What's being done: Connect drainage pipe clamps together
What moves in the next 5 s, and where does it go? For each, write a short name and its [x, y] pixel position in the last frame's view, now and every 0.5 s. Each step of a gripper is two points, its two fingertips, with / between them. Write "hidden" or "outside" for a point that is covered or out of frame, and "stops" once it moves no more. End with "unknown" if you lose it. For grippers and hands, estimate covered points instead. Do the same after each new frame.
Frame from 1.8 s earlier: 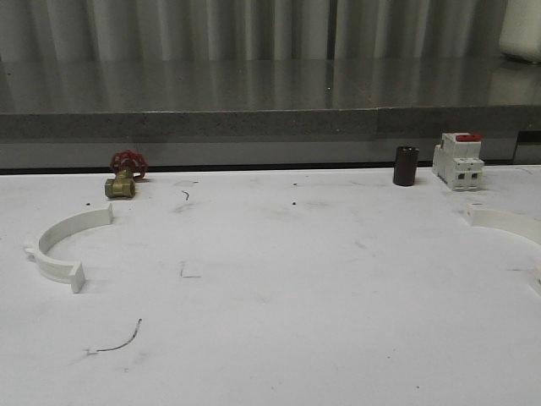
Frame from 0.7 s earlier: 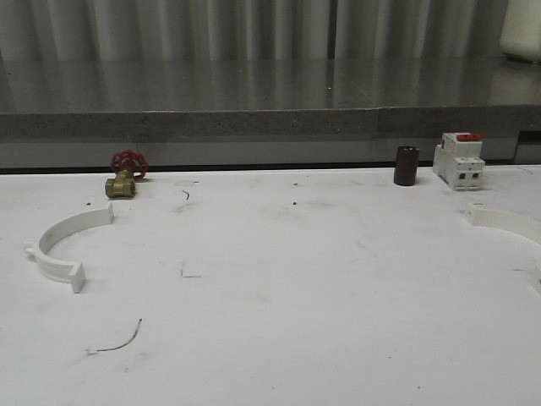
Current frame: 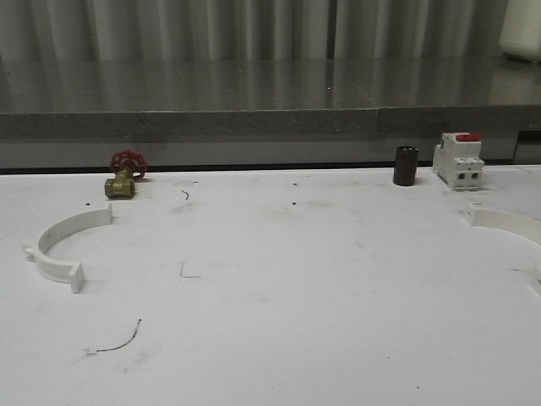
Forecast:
white half-ring pipe clamp: [68, 248] [68, 248] [68, 248] [68, 248] [68, 248] [72, 248] [154, 220] [225, 217] [275, 238] [287, 244] [288, 247]
robot's left gripper: outside outside outside outside/[27, 216] [17, 242]/[59, 243] [34, 247]/[52, 248] [75, 232]/[88, 232] [231, 213]/[244, 213] [253, 240]/[268, 239] [245, 240]/[279, 238] [177, 81]/[211, 84]

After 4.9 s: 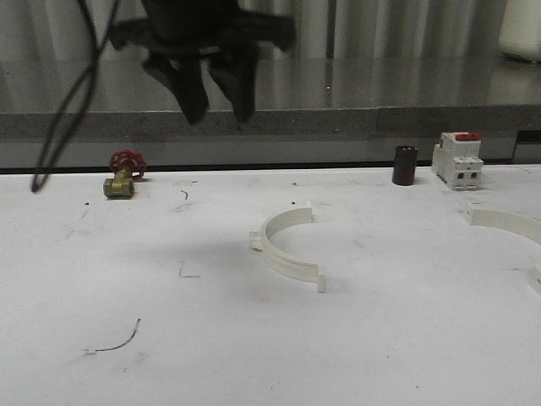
white half-ring pipe clamp: [522, 245] [522, 245] [522, 245] [522, 245] [522, 245] [522, 245] [522, 245] [521, 245] [519, 245] [444, 214] [398, 215]
robot's left gripper: [207, 121]/[241, 124] [30, 48]/[64, 48] outside outside stops
robot's right gripper: outside outside outside outside outside outside [538, 208]/outside [535, 248]/outside outside [473, 212]/[493, 213] [396, 207]/[417, 210]

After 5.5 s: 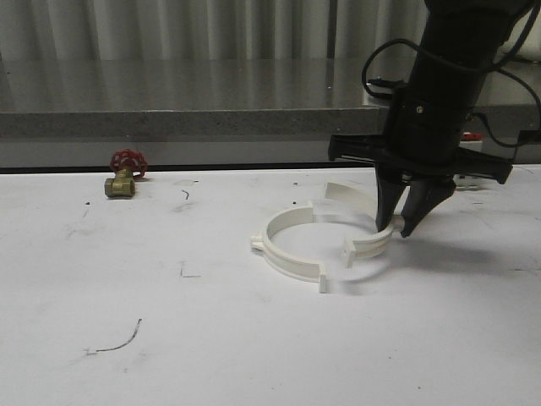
white half-ring pipe clamp: [364, 224] [360, 235] [356, 241] [352, 239] [352, 239] [348, 244] stops
robot's right gripper: [383, 227]/[404, 230] [378, 238]/[399, 241] [374, 245]/[394, 248] [369, 242]/[389, 245] [369, 242]/[389, 245] [365, 243]/[387, 246] [359, 242]/[388, 247] [361, 236]/[394, 240] [428, 122]/[462, 124] outside outside

